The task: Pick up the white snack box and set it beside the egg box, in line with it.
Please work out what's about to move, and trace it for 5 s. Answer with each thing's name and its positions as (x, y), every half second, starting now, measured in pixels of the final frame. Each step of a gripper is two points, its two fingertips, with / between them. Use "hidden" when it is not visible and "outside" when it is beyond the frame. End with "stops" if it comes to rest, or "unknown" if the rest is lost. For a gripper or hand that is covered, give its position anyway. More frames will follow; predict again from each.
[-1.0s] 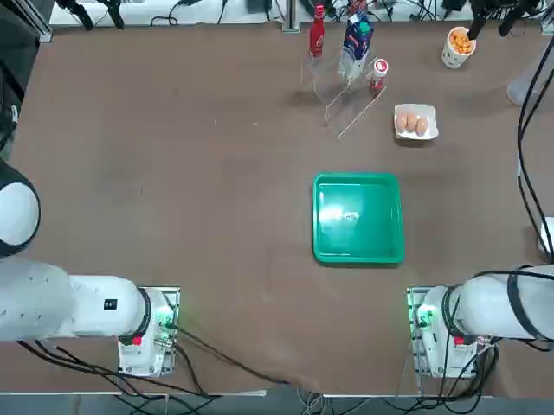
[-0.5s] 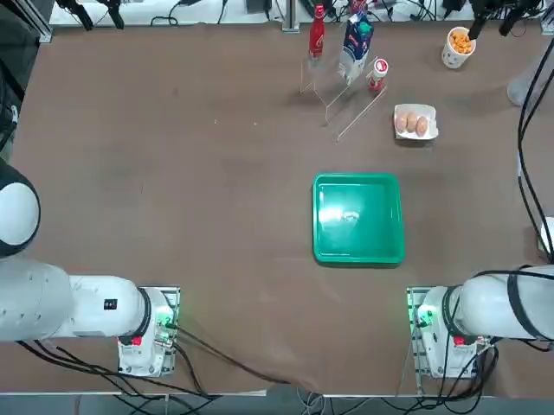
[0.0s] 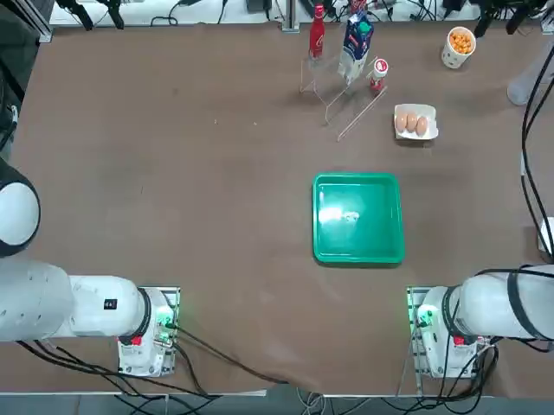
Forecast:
right gripper: (477, 36)/(510, 33) (503, 73)/(537, 71) (522, 97)/(552, 96) outside outside outside outside outside outside outside outside

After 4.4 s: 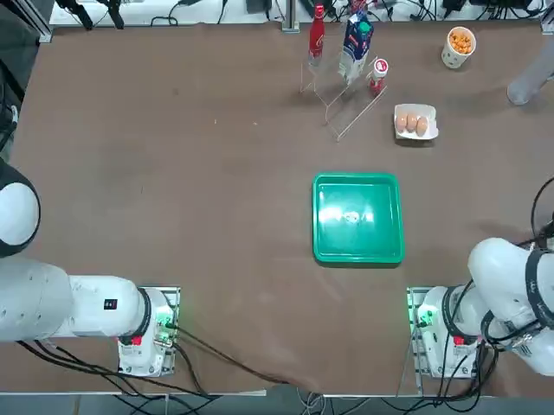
white snack box: hidden hidden hidden (496, 112) (481, 115) (473, 117) (472, 118) stops
right gripper: outside outside outside (473, 107)/(479, 105) (459, 111)/(464, 110) (452, 114)/(457, 113) (451, 117)/(456, 115) (447, 121)/(453, 120) (446, 120)/(455, 119) (444, 102)/(465, 104) (453, 51)/(478, 58)

